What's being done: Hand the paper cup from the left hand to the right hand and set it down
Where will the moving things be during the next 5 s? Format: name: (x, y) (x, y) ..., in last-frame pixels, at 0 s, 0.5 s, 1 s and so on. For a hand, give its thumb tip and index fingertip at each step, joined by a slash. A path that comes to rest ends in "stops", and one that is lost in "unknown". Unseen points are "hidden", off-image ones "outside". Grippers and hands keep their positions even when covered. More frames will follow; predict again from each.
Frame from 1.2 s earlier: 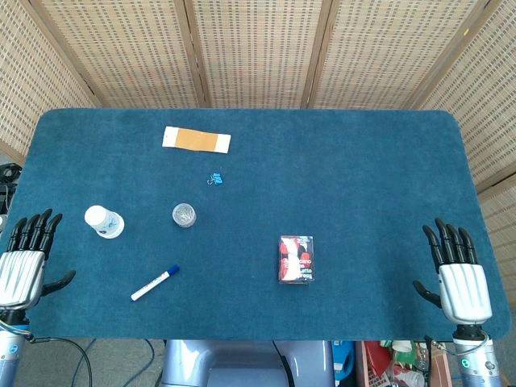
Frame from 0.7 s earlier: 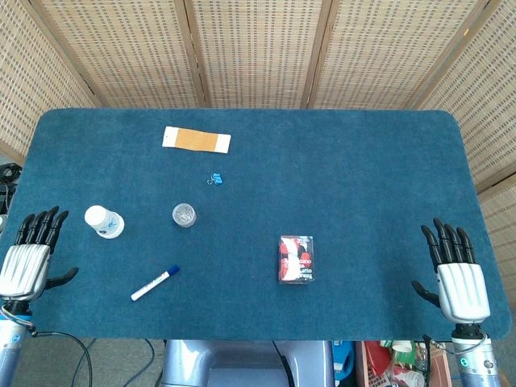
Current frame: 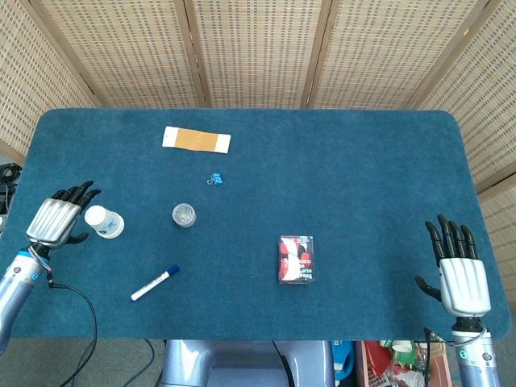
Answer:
white paper cup with blue flowers: (104, 222) (104, 222) (102, 218) (113, 211) (162, 208) (233, 212) (258, 218) (264, 223) stops
white paper cup with green print: (106, 223) (106, 223) (104, 219) (116, 212) (166, 208) (237, 213) (262, 219) (268, 225) stops
left robot hand: (87, 235)/(100, 191) (98, 232)/(108, 201) (96, 228)/(102, 202) (106, 223)/(105, 196) (154, 219)/(150, 193) (222, 220)/(222, 195) (248, 225)/(247, 199) (255, 231)/(255, 205) stops
right robot hand: (417, 278)/(427, 223) (417, 278)/(427, 222) (417, 277)/(428, 221) (414, 276)/(421, 220) (404, 267)/(402, 217) (373, 251)/(362, 216) (325, 239)/(313, 218) (282, 233)/(274, 216) (278, 235)/(266, 219) (278, 235)/(268, 220) (279, 235)/(268, 223)

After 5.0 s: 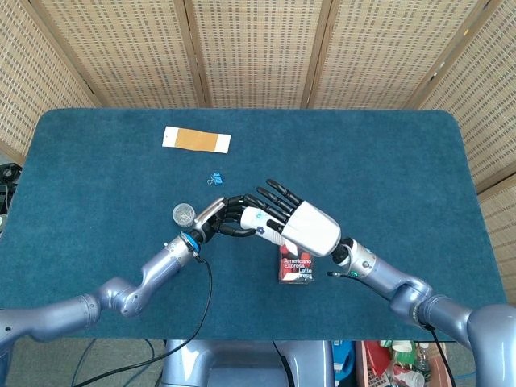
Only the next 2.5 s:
white paper cup with blue flowers: (264, 224) (231, 207) (164, 195) (102, 206) (103, 213) (104, 214)
white paper cup with green print: (269, 227) (294, 219) (336, 212) (343, 223) (350, 233) (353, 235)
left robot hand: (256, 231)/(255, 205) (224, 215)/(223, 191) (159, 205)/(158, 179) (98, 216)/(100, 189) (92, 219)/(89, 171) (76, 237)/(58, 182)
right robot hand: (279, 235)/(268, 223) (307, 230)/(299, 215) (345, 221)/(336, 204) (351, 228)/(339, 210) (359, 233)/(338, 195) (398, 260)/(397, 209)

